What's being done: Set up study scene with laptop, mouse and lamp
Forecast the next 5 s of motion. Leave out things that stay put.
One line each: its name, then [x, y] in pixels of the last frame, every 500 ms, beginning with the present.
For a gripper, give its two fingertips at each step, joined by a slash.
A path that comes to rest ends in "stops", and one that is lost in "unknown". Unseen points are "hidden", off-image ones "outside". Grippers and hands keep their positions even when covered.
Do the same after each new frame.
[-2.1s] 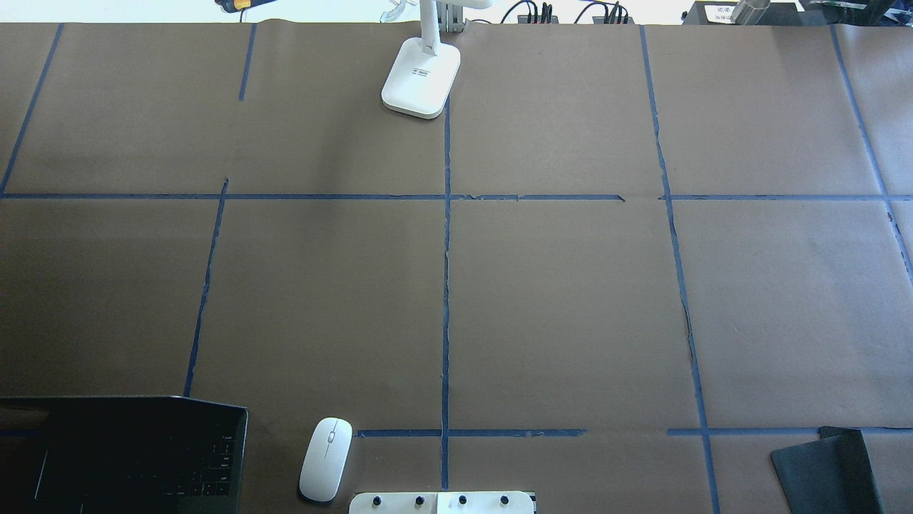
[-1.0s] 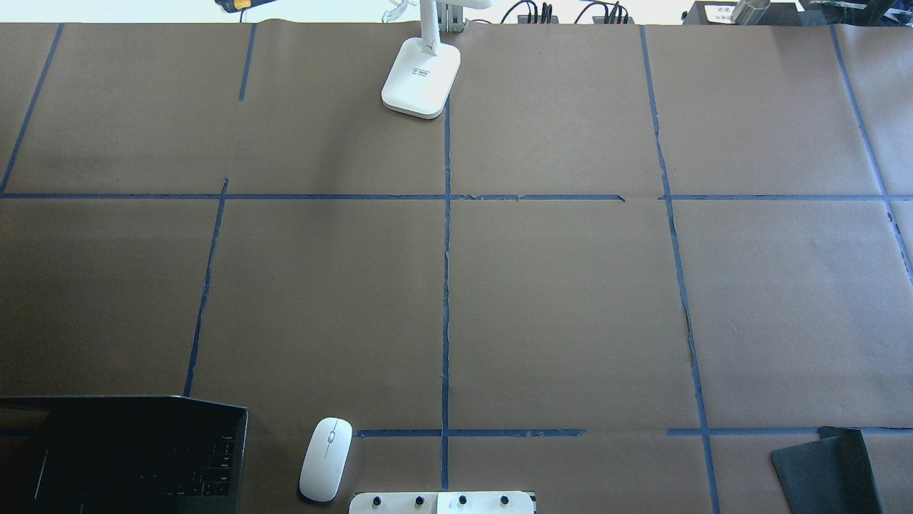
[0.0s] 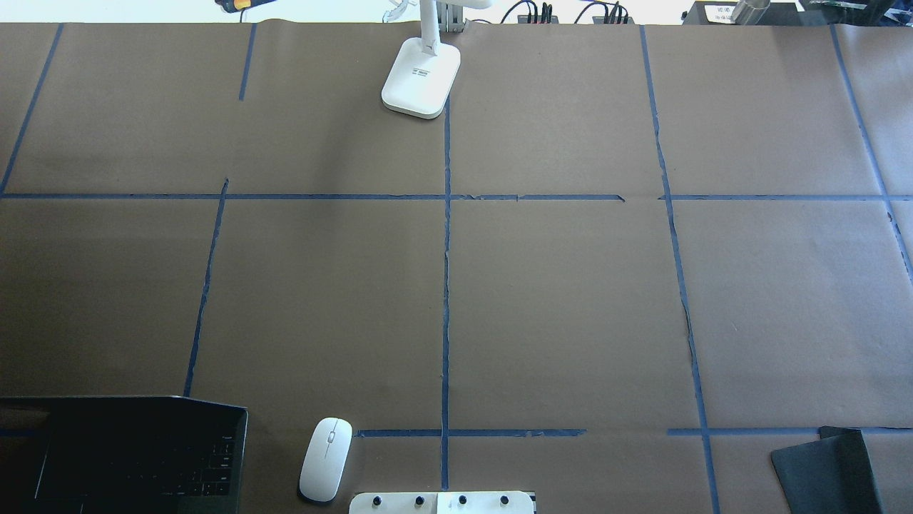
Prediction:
robot's left gripper: outside outside outside outside/[4, 325] [3, 406]/[70, 347] [25, 421]/[74, 346] [48, 443]/[85, 367] [54, 449]/[85, 378] [59, 441]/[82, 387] [68, 425]/[78, 401] [61, 378]/[62, 374]

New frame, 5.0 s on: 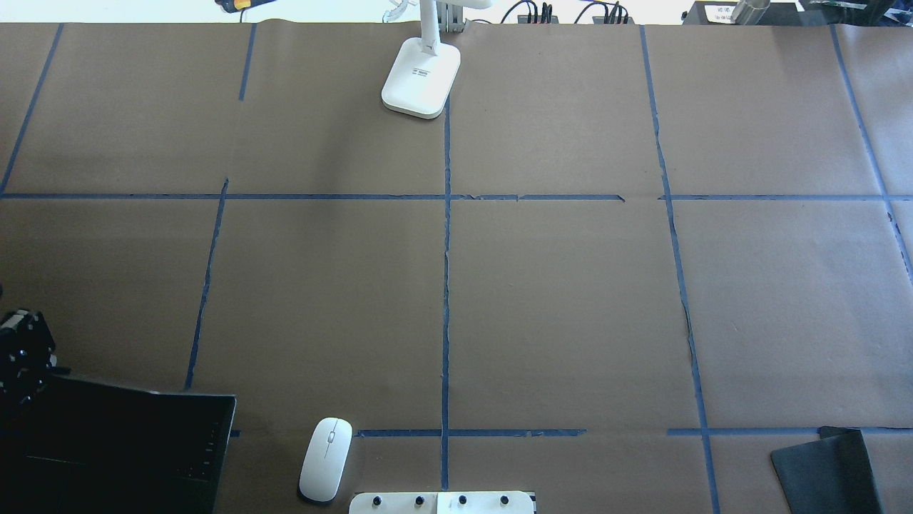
grey laptop: [120, 455] [113, 417] [186, 296] [263, 251] [339, 211] [372, 209] [443, 222] [441, 220] [442, 218] [440, 216] [438, 212]
robot's left gripper: [61, 380]/[63, 376] [63, 310]/[64, 306] [130, 217]/[132, 213] [226, 152]/[227, 149] [327, 130]/[328, 126] [417, 142]/[417, 139] [441, 151]/[441, 148] [439, 147]/[439, 144] [442, 145]/[442, 141] [438, 145]/[439, 138] [434, 137]/[435, 118]

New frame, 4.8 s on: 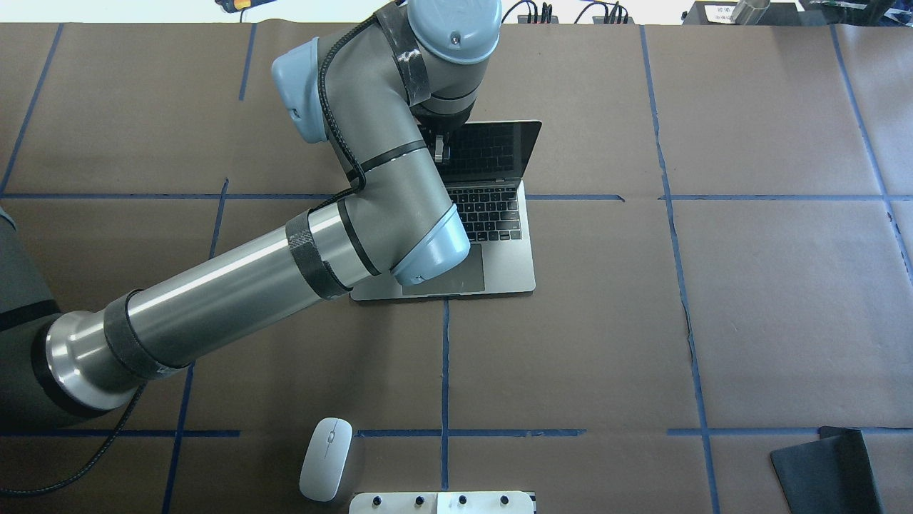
robot's left gripper: [436, 145]/[437, 128] [430, 127]/[432, 94] [430, 119]/[434, 84] [401, 146]/[409, 108] [363, 180]/[381, 140] [331, 234]/[359, 193] [273, 323]/[329, 285] [269, 360]/[332, 329] stops
robot's right gripper: outside outside outside outside [880, 287]/outside [843, 351]/[891, 350] [831, 401]/[879, 396] [821, 428]/[870, 428] [830, 441]/[875, 442] [831, 444]/[873, 446] [837, 445]/[843, 446]

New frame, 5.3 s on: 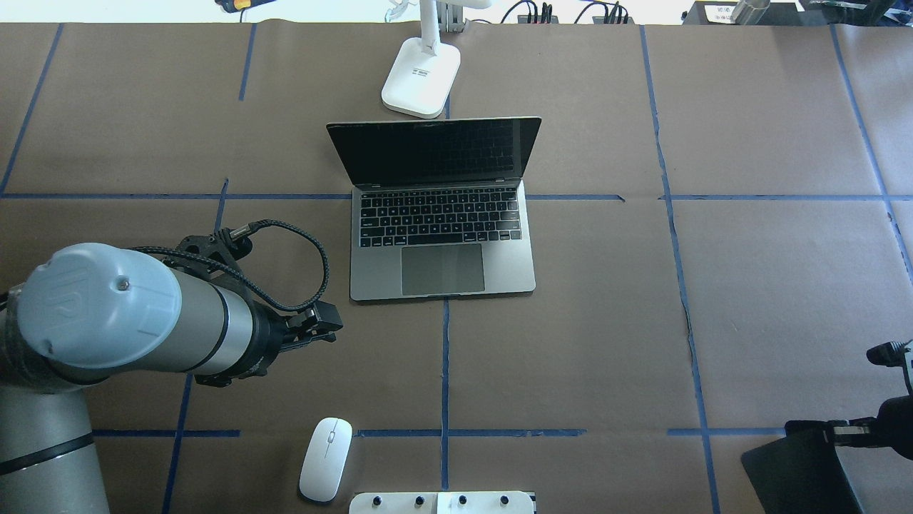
black mouse pad: [805, 484] [735, 452] [666, 365] [597, 275] [590, 259] [589, 249] [588, 240] stops
robot's left gripper: [267, 365]/[329, 335] [243, 378]/[307, 351] [241, 412]/[307, 395] [259, 428]/[324, 419] [263, 427]/[328, 421] [263, 429]/[326, 434] [270, 445]/[329, 460] [288, 440]/[342, 463] [296, 440]/[348, 464] stops
robot's right gripper: [816, 438]/[817, 438] [745, 396]/[746, 396] [673, 313]/[674, 313] [621, 235]/[622, 235] [614, 205]/[615, 205] [612, 198]/[614, 199] [606, 189]/[631, 198] [604, 176]/[646, 192] stops

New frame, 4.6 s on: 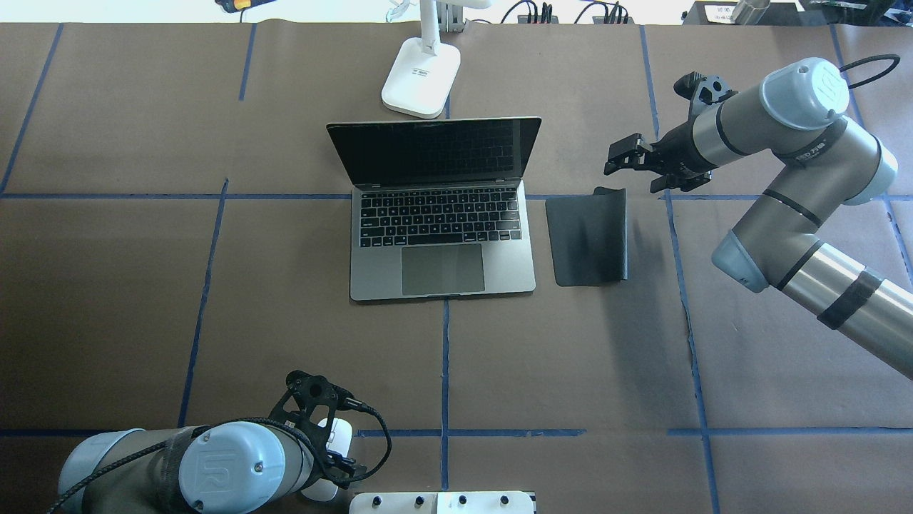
white computer mouse: [325, 458] [325, 458] [353, 436] [392, 405] [463, 349] [526, 285] [580, 232] [585, 234] stops
robot's left gripper: [299, 442]/[351, 465] [306, 444]/[347, 463] [326, 433]/[360, 448] [383, 392]/[419, 406] [445, 345]/[482, 352] [525, 271]/[562, 273] [567, 222]/[603, 222] [574, 221]/[608, 221] [576, 231]/[610, 230] [577, 236]/[612, 236] [572, 238]/[623, 237]
robot's right gripper: [606, 171]/[648, 187] [607, 170]/[649, 187] [610, 167]/[652, 184] [649, 146]/[690, 166] [689, 142]/[729, 161] [712, 136]/[752, 155] [722, 127]/[762, 148] [721, 127]/[761, 147] [721, 126]/[761, 147] [725, 122]/[764, 144] [731, 119]/[770, 141]

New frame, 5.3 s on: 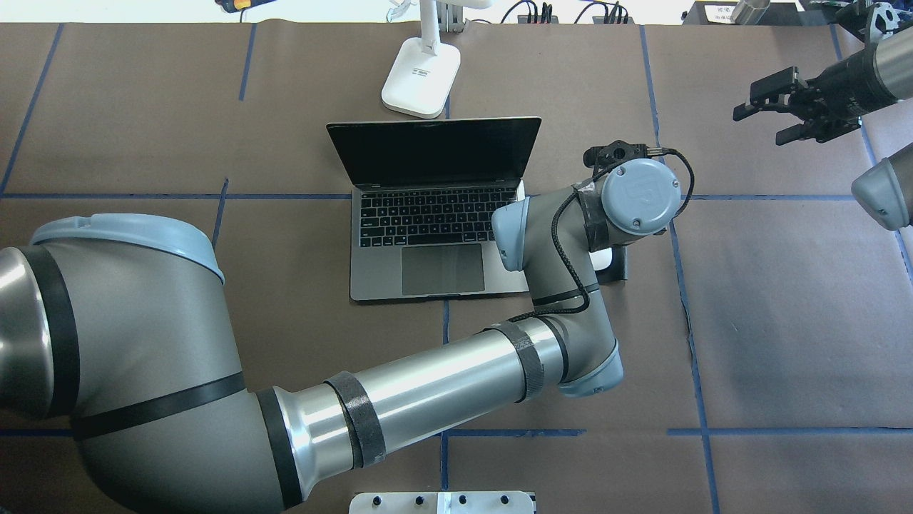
robot's left gripper: [583, 233]/[636, 232] [601, 227]/[659, 221] [551, 237]/[611, 231] [454, 221]/[513, 216] [325, 194]/[379, 195] [159, 177]/[210, 188] outside/[24, 212] outside outside outside outside
robot's right gripper: [735, 116]/[775, 138] [759, 100]/[798, 125] [821, 102]/[861, 123] [884, 129]/outside outside outside outside outside outside outside outside

